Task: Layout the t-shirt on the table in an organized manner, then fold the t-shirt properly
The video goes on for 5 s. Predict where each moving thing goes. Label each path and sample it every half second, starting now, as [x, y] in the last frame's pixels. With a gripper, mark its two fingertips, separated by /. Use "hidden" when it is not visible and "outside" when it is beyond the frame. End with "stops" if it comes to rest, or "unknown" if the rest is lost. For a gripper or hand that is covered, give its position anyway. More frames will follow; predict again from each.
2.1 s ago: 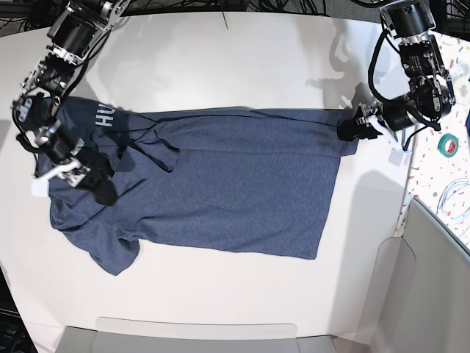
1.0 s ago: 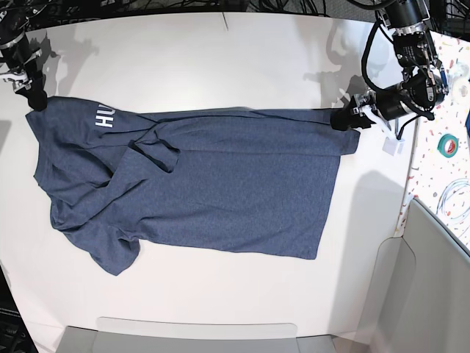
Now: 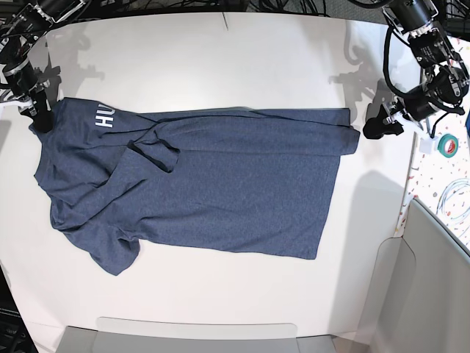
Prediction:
navy blue t-shirt: [191, 179] [191, 178] [193, 170] [194, 161] [194, 134] [195, 118] [193, 113] [193, 113] [190, 113] stops
robot's left gripper: [374, 128]/[366, 132] [348, 116]/[342, 122] [330, 127]/[325, 131] [334, 108]/[333, 109] [352, 79]/[351, 79] [352, 58]/[351, 59] [353, 52]/[352, 53] [351, 47]/[351, 48] [358, 49]/[353, 53] [400, 56]/[395, 60] [403, 77]/[397, 81]
robot's right gripper: [58, 125]/[58, 125] [58, 125]/[57, 125] [58, 125]/[58, 124] [53, 100]/[53, 99] [40, 75]/[39, 75] [42, 54]/[41, 54] [42, 51]/[41, 51] [41, 60]/[41, 59] [34, 58]/[30, 51] outside [2, 184]/outside

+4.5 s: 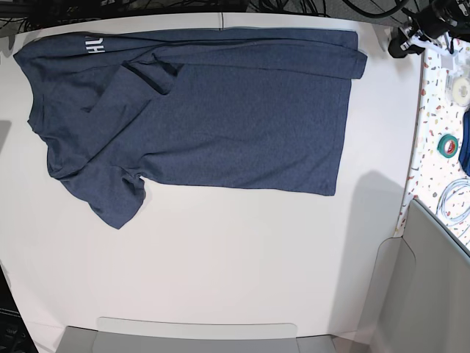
navy blue t-shirt: [187, 113] [188, 113] [188, 113] [188, 113] [188, 113] [188, 113] [188, 113] [188, 112] [188, 110] [188, 102] [186, 87]
robot's left gripper: [399, 52]/[393, 56] [404, 77]/[397, 81] [402, 90]/[396, 94] [403, 93]/[396, 96] [407, 119]/[400, 122] [359, 178]/[353, 184] [333, 179]/[327, 185] [318, 170]/[311, 175] [312, 174]/[311, 174] [340, 153]/[339, 153] [352, 128]/[352, 128]
robot's right gripper: outside outside [58, 170]/[50, 164] [66, 166]/[58, 160] [68, 160]/[67, 160] [68, 160]/[67, 160] [68, 160]/[67, 160] [71, 160]/[70, 160] [71, 162]/[70, 162] [60, 164]/[59, 164] [47, 130]/[46, 130]

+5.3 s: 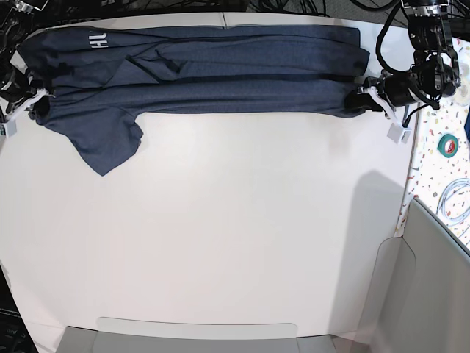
navy blue t-shirt: [184, 77] [178, 76] [175, 77] [175, 78] [175, 79] [175, 79] [175, 80] [175, 79] [174, 78] stops
robot's left gripper: [350, 104]/[349, 104] [354, 99]/[345, 98] [355, 99]/[346, 99] [355, 101]/[347, 100] [355, 100]/[346, 99] stops
robot's right gripper: [48, 106]/[47, 106] [50, 100]/[44, 99] [58, 175]/[41, 171] [55, 163]/[40, 157] [53, 144]/[40, 139] [57, 151]/[44, 145] [52, 159]/[51, 159] [56, 122]/[55, 122] [34, 100]/[33, 100] [47, 82]/[46, 82] [25, 88]/[11, 88]

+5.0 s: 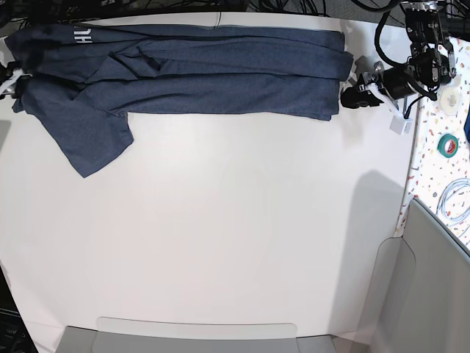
navy blue t-shirt: [171, 76] [171, 76] [171, 76] [172, 76] [174, 74] [178, 71] stops
robot's left gripper: [352, 96]/[344, 97] [352, 96]/[344, 97] [352, 96]/[344, 97] [352, 96]/[344, 97] [352, 97]/[344, 97] [352, 97]/[344, 98] [345, 96]/[337, 97] [346, 101]/[337, 102] [346, 101]/[337, 102] [368, 103]/[360, 105] [382, 94]/[373, 97]
robot's right gripper: [25, 88]/[11, 88] [8, 132]/outside [68, 157]/[51, 153] [89, 160]/[80, 158] [73, 151]/[73, 151] [110, 100]/[109, 100] [122, 81]/[122, 81] [136, 55]/[136, 56] [134, 47]/[134, 48] [130, 47]/[115, 65] [108, 79]/[90, 92]

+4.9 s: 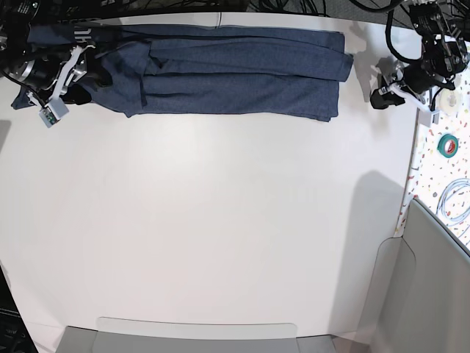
navy blue t-shirt: [180, 69] [180, 69] [180, 69] [180, 69] [179, 69] [161, 69] [135, 68] [130, 68] [126, 68] stops
robot's left gripper: [383, 96]/[373, 100] [364, 75]/[356, 79] [340, 76]/[333, 78] [328, 78]/[320, 79] [323, 79]/[322, 79] [282, 80]/[281, 79] [205, 68]/[204, 67] [193, 91]/[192, 90] [168, 92]/[167, 90] [153, 79]/[152, 78] [152, 83]/[151, 81]
robot's right gripper: [110, 76]/[92, 90] [68, 98]/[49, 104] [57, 87]/[39, 86] [54, 87]/[37, 86] [39, 89]/[21, 86] [9, 75]/outside [6, 65]/outside [22, 51]/[6, 44] stops

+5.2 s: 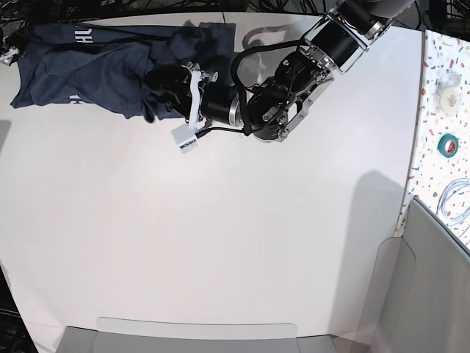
robot's left gripper: [154, 88]/[148, 76] [152, 93]/[147, 84] [172, 94]/[167, 86] [173, 94]/[168, 86] [175, 94]/[170, 86] [175, 97]/[170, 90] [175, 96]/[170, 88] [175, 95]/[170, 87] [175, 94]/[170, 87] [176, 91]/[171, 83] [176, 91]/[171, 83]
robot's right gripper: [22, 54]/[7, 47] [22, 55]/[7, 48] [5, 77]/outside [26, 81]/[13, 72] [27, 82]/[15, 73] [41, 87]/[29, 80] [36, 74]/[25, 67] [12, 85]/outside [46, 82]/[30, 80] [27, 71]/[10, 67] [42, 74]/[26, 69]

